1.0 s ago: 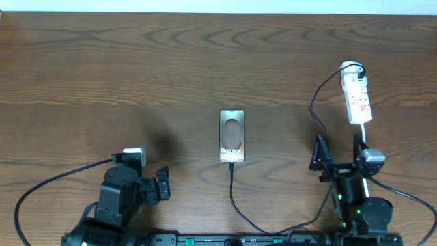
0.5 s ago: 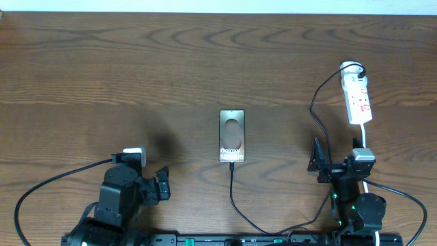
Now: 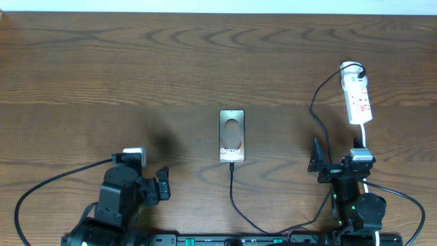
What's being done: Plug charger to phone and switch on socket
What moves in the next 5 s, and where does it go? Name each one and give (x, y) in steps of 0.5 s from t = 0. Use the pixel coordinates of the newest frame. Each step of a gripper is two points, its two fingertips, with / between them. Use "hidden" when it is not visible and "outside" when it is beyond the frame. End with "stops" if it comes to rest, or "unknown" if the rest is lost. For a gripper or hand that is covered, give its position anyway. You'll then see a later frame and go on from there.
robot's left gripper: (132, 170)/(167, 169) (132, 170)/(167, 169) (114, 168)/(150, 162) (112, 137)/(148, 136) (118, 138)/(154, 139) stops

